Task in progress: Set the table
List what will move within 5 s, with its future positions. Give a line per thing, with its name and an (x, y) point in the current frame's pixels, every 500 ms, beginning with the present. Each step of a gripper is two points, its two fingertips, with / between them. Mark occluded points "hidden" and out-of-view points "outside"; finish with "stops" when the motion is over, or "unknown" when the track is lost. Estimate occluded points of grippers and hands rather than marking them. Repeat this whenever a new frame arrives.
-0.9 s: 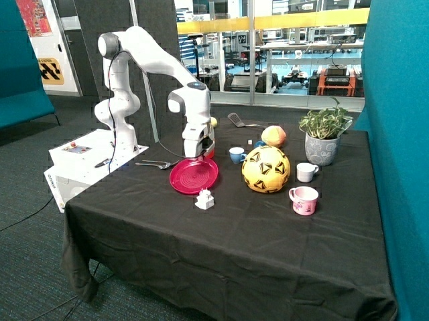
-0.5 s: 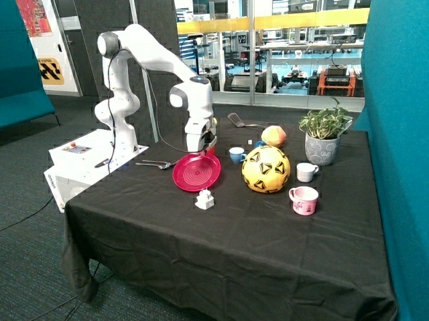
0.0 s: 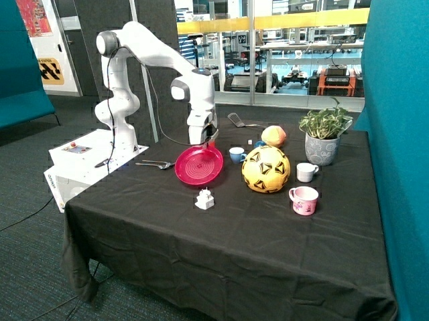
pink plastic plate: (199, 165) (198, 155) (193, 147) (188, 139) (184, 133) (183, 128) (184, 126) (176, 126) (171, 126) (166, 127) (164, 129)
gripper: (205, 148)/(206, 147) (203, 138)/(203, 138) (198, 130)/(198, 130) (191, 123)/(191, 123) (187, 119)/(187, 118) (184, 115)/(184, 115) (184, 113)/(184, 113) (178, 113)/(178, 112) (170, 112)/(170, 112) (167, 114)/(167, 113) (169, 117)/(169, 117)

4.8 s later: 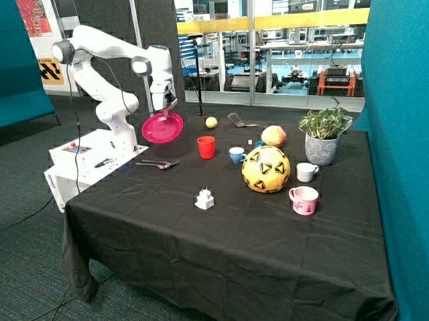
pink plastic plate: (163, 128) (165, 131) (167, 134) (168, 137) (169, 139) (170, 141) (170, 142) (170, 143) (170, 149) stops
gripper: (168, 115)/(168, 115) (171, 118)/(171, 118) (172, 121)/(172, 121) (173, 124)/(173, 124) (174, 127)/(174, 127) (174, 129)/(174, 129) (175, 130)/(175, 130) (175, 131)/(175, 130) (174, 132)/(175, 131) (173, 133)/(175, 130) (172, 130)/(174, 127)

